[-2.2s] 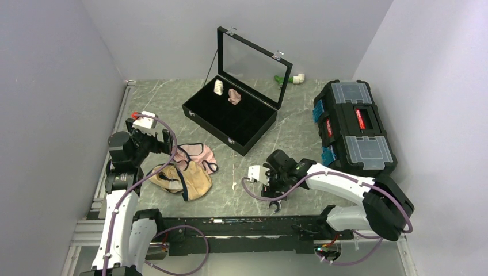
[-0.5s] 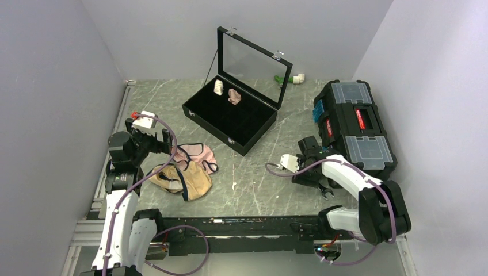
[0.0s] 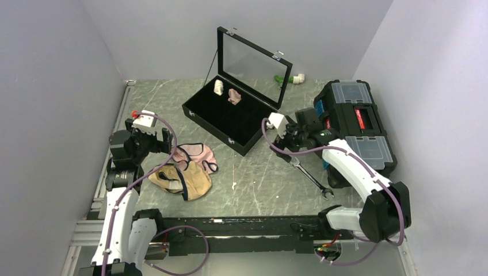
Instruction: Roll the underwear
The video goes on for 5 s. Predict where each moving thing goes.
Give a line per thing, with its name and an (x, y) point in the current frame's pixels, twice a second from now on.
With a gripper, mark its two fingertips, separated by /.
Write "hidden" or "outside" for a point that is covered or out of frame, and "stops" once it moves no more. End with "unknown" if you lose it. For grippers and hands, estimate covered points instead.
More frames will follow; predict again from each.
tan underwear with dark trim: (181, 180) (181, 180) (181, 180) (181, 180) (181, 180) (181, 180) (181, 180) (181, 180) (181, 180) (176, 176) (157, 165)
black case with glass lid: (238, 93) (238, 93) (239, 91) (243, 83) (247, 78) stops
rolled pink cloth: (234, 96) (234, 96) (234, 95) (236, 88) (238, 85) stops
robot's left gripper: (149, 128)/(172, 134) (148, 128)/(171, 133) (148, 128)/(171, 133) (148, 127)/(171, 133) (148, 127)/(171, 133) (149, 128)/(171, 134) (149, 128)/(171, 134) (161, 138)/(179, 151) (194, 160)/(200, 180) (192, 165)/(194, 172) (165, 150)/(167, 153)
robot's right gripper: (277, 155)/(286, 136) (240, 148)/(247, 131) (242, 149)/(249, 134) (259, 133)/(266, 119) (273, 127)/(278, 111) (275, 126)/(280, 109) (274, 126)/(278, 110) (270, 112)/(279, 92) (272, 131)/(282, 111) (276, 148)/(287, 129) (275, 150)/(286, 131)

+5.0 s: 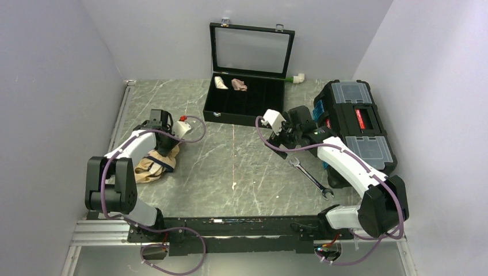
tan underwear with dark trim: (156, 164) (161, 164) (168, 160) (230, 160) (247, 168) (248, 166) (248, 166) (248, 165) (249, 160) (244, 143) (246, 142)
pink underwear with dark trim: hidden (159, 153) (160, 152) (164, 150) (164, 150) (163, 151) (162, 151) (161, 151) (157, 148) (154, 144) (156, 143)
robot's left gripper: (165, 150)/(167, 153) (164, 153)/(171, 159) (171, 154)/(171, 154) (218, 135)/(223, 148) (202, 142)/(213, 161) (174, 134)/(190, 147) (167, 136)/(184, 147) (166, 144)/(182, 156) (155, 141)/(171, 152) (161, 120)/(178, 132) (193, 104)/(205, 120)
robot's right gripper: (275, 150)/(286, 131) (275, 151)/(286, 133) (276, 152)/(286, 133) (287, 136)/(302, 120) (275, 152)/(284, 135) (245, 161)/(252, 147) (242, 160)/(244, 156) (242, 149)/(242, 149) (247, 145)/(247, 145) (245, 123)/(245, 123) (253, 129)/(253, 129)

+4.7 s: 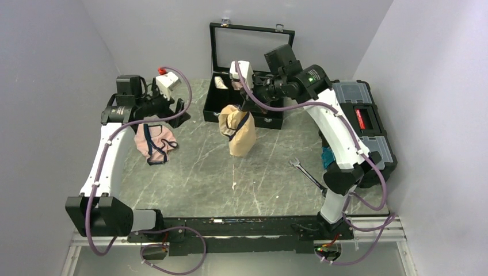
tan underwear with dark trim: (238, 130) (254, 154) (254, 154) (255, 155) (250, 150) (245, 143) (236, 138) stops
robot's left gripper: (175, 102)/(191, 116) (196, 120)/(207, 134) (218, 138)/(223, 155) (246, 153)/(246, 163) (249, 161)/(249, 167) (249, 158)/(249, 158) (237, 118)/(237, 118) (236, 117)/(236, 117) (242, 121)/(242, 121) (239, 122)/(239, 122) (230, 120)/(230, 120)
robot's right gripper: (242, 110)/(242, 110) (279, 145)/(279, 145) (280, 140)/(285, 136) (285, 139)/(291, 135) (288, 139)/(293, 136) (287, 140)/(292, 137) (281, 134)/(286, 131) (269, 139)/(273, 131) (257, 151)/(261, 140) (252, 154)/(257, 144) (255, 148)/(256, 146)

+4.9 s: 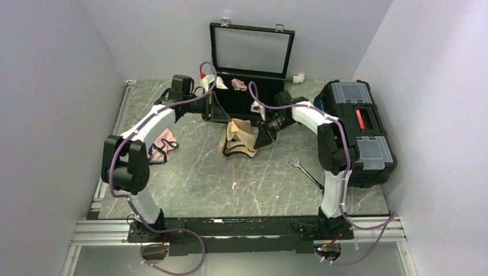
tan underwear with dark trim: (239, 140) (242, 130) (243, 138) (243, 158) (243, 159) (243, 159) (243, 159) (243, 160) (243, 149) (244, 160) (247, 157)
robot's left gripper: (231, 120)/(231, 120) (218, 111)/(218, 111) (218, 119)/(218, 119) (217, 129)/(223, 134) (200, 130)/(213, 135) (174, 125)/(188, 129) (173, 124)/(187, 129) (174, 125)/(188, 130) (185, 125)/(196, 137) (229, 128)/(233, 146) (230, 138)/(237, 154)
robot's right gripper: (254, 148)/(255, 146) (263, 130)/(263, 130) (266, 139)/(266, 139) (260, 137)/(264, 131) (260, 143)/(265, 134) (249, 180)/(250, 170) (250, 182)/(252, 173) (251, 181)/(251, 181) (245, 151)/(245, 151) (248, 144)/(248, 144) (254, 139)/(254, 139)

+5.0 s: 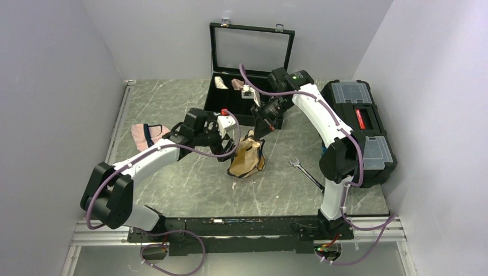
tan underwear with dark trim: (247, 157) (250, 154) (256, 147) (259, 145) (261, 143) (261, 143) (259, 135) (252, 136) (246, 139) (244, 142) (243, 143)
robot's left gripper: (230, 138)/(237, 154) (227, 145)/(238, 159) (226, 152)/(237, 163) (231, 154)/(242, 165) (237, 150)/(246, 158) (244, 152)/(245, 152) (227, 131)/(227, 131) (225, 124)/(225, 124) (227, 130)/(227, 130) (226, 136)/(226, 136) (224, 138)/(224, 138)
robot's right gripper: (254, 139)/(254, 139) (257, 135)/(257, 135) (260, 128)/(261, 127) (263, 131)/(263, 131) (269, 126)/(269, 126) (271, 126)/(271, 126) (290, 129)/(290, 129) (285, 125)/(287, 123) (271, 136)/(279, 132) (260, 139)/(265, 134) (254, 141)/(256, 134)

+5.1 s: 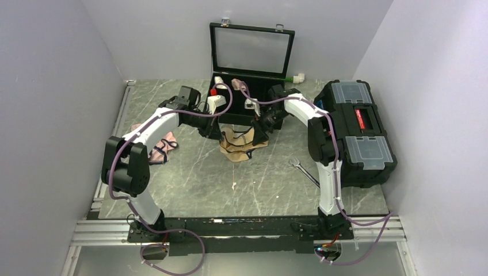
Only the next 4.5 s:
tan underwear with dark trim: (243, 143) (243, 143) (243, 143) (243, 144) (243, 144) (242, 144) (241, 140) (239, 132) (233, 133) (230, 141)
robot's left gripper: (224, 139)/(224, 139) (222, 139)/(222, 139) (222, 139)/(222, 139) (221, 140)/(221, 140) (220, 139)/(220, 139) (220, 139)/(220, 139) (216, 141)/(216, 141) (216, 134)/(216, 134) (201, 124)/(201, 124) (209, 137)/(209, 137)
robot's right gripper: (253, 145)/(255, 137) (257, 147)/(259, 140) (256, 142)/(257, 134) (257, 145)/(258, 139) (258, 148)/(259, 144) (258, 146)/(258, 145) (262, 118)/(262, 118) (264, 107)/(264, 107) (263, 119)/(263, 119) (250, 143)/(251, 142)

